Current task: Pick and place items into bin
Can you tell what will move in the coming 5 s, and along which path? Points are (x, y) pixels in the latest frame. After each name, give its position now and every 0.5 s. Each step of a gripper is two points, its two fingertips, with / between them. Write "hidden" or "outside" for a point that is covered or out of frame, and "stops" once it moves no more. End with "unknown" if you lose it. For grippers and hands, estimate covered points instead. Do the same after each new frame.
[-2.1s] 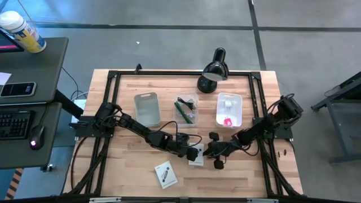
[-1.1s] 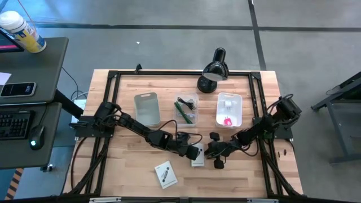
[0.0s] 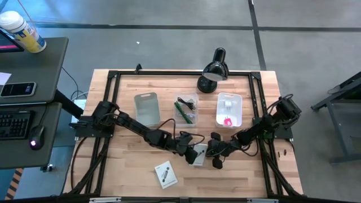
white adapter box: (199, 155) (193, 150) (186, 137) (171, 127) (157, 117) (145, 108) (141, 107) (142, 106) (145, 106) (145, 109) (147, 111)
robot's left gripper: (196, 153)/(197, 154) (191, 149)/(191, 149) (184, 137)/(184, 138) (166, 120)/(166, 120) (149, 108)/(149, 108) (143, 108)/(143, 109) (140, 107)/(140, 107) (141, 105)/(141, 105) (144, 107)/(145, 107) (143, 108)/(147, 110) (148, 107)/(152, 110)
robot's right gripper: (204, 153)/(204, 153) (203, 152)/(203, 152) (202, 147)/(202, 147) (201, 140)/(201, 140) (201, 137)/(201, 137) (200, 136)/(200, 136) (200, 133)/(200, 133) (199, 131)/(199, 131) (199, 131)/(199, 131) (199, 131)/(199, 131) (199, 134)/(199, 134)

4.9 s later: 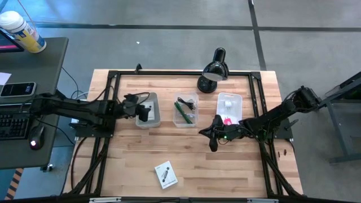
white adapter box: (166, 175) (166, 175) (166, 175) (166, 175) (166, 175) (166, 175) (173, 171) (177, 169) (177, 169) (177, 169) (176, 165)
robot's left gripper: (144, 107)/(150, 109) (157, 118)/(157, 123) (152, 142)/(152, 146) (153, 166)/(153, 170) (157, 180)/(156, 185) (156, 182)/(156, 185) (163, 170)/(164, 174) (168, 172)/(168, 176) (167, 172)/(168, 176) (169, 170)/(170, 173) (170, 162)/(171, 165)
robot's right gripper: (199, 132)/(199, 132) (199, 137)/(199, 137) (198, 147)/(198, 147) (184, 161)/(184, 161) (184, 159)/(184, 159) (184, 159)/(184, 159) (189, 161)/(189, 161) (193, 170)/(193, 170) (189, 173)/(189, 173) (184, 171)/(184, 171) (182, 164)/(182, 164)

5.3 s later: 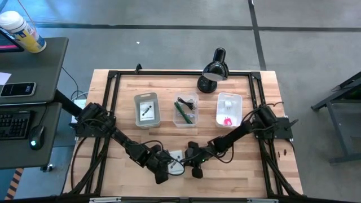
robot's left gripper: (169, 159)/(170, 162) (167, 155)/(168, 158) (165, 157)/(166, 161) (161, 154)/(162, 157) (162, 157)/(164, 159) (162, 158)/(164, 159) (163, 160)/(165, 162) (163, 162)/(166, 167) (164, 156)/(170, 161) stops
robot's right gripper: (182, 161)/(182, 161) (183, 158)/(183, 156) (184, 160)/(184, 155) (184, 157)/(184, 151) (184, 157)/(184, 150) (185, 157)/(184, 150) (185, 158)/(184, 151) (185, 158)/(184, 151) (185, 159)/(184, 152) (185, 160)/(184, 154) (182, 161)/(180, 155)

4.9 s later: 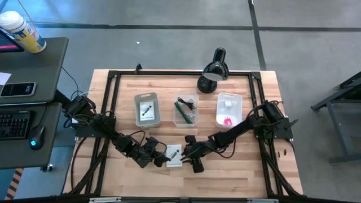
white adapter box: (174, 156) (174, 156) (174, 155) (174, 155) (174, 154) (173, 154) (175, 155) (176, 153) (168, 141) (148, 119) (138, 109)
robot's left gripper: (163, 155)/(169, 159) (163, 156)/(169, 160) (163, 156)/(170, 160) (167, 155)/(174, 159) (169, 152)/(175, 155) (171, 153)/(174, 155) (173, 154)/(174, 154) (175, 153)/(176, 153) (169, 145)/(170, 145) (145, 118)/(146, 118) (135, 111)/(136, 111)

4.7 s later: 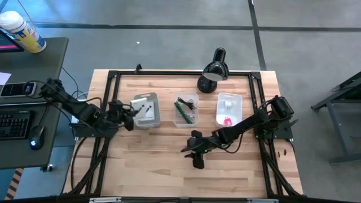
white adapter box: (139, 109) (136, 109) (139, 109) (144, 108) (148, 110) (150, 113) stops
robot's left gripper: (137, 111)/(138, 111) (135, 110)/(135, 110) (137, 110)/(137, 110) (142, 108)/(143, 108) (148, 109)/(149, 109) (146, 108)/(151, 109) (152, 101)/(155, 106) (155, 107)/(153, 116) (155, 113)/(152, 122) (142, 112)/(141, 121) (141, 113)/(139, 123)
robot's right gripper: (185, 156)/(185, 151) (182, 157)/(182, 151) (182, 144)/(182, 138) (193, 133)/(193, 127) (199, 132)/(199, 126) (199, 132)/(200, 126) (202, 125)/(203, 119) (223, 109)/(225, 104) (226, 115)/(227, 110) (232, 116)/(232, 111) (230, 123)/(229, 119)

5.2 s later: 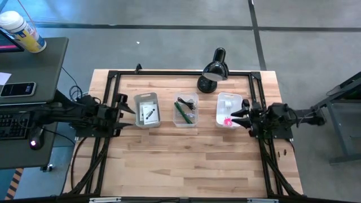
robot's left gripper: (136, 114)/(134, 123) (135, 113)/(133, 123) (130, 113)/(129, 123) (135, 119)/(133, 128) (142, 121)/(140, 129) (142, 117)/(141, 126) (142, 118)/(141, 127) (143, 116)/(142, 124) stops

